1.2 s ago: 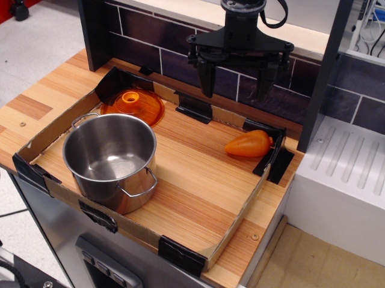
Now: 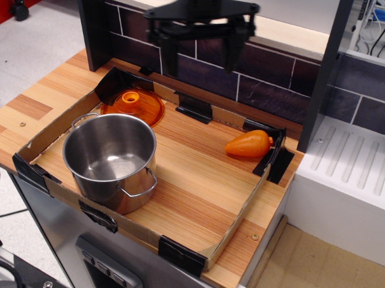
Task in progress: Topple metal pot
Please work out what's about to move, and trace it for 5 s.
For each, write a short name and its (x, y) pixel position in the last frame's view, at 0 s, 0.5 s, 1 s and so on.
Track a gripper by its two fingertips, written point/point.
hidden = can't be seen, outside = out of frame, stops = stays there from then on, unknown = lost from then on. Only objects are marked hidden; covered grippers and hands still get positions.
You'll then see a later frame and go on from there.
steel pot with two handles: (111, 163) (111, 163) (111, 163) (111, 163) (112, 161) (113, 157) (110, 146) (101, 125) (93, 125) (107, 125) (125, 124)
black robot gripper: (171, 74)/(229, 71) (86, 81)/(148, 74) (41, 110)/(98, 111) (21, 137)/(74, 143) (33, 144)/(72, 149) (51, 148)/(72, 150) (62, 139)/(73, 140) (62, 113)/(75, 113) (68, 110)/(84, 109) (92, 120)/(106, 123) (116, 128)/(127, 135)

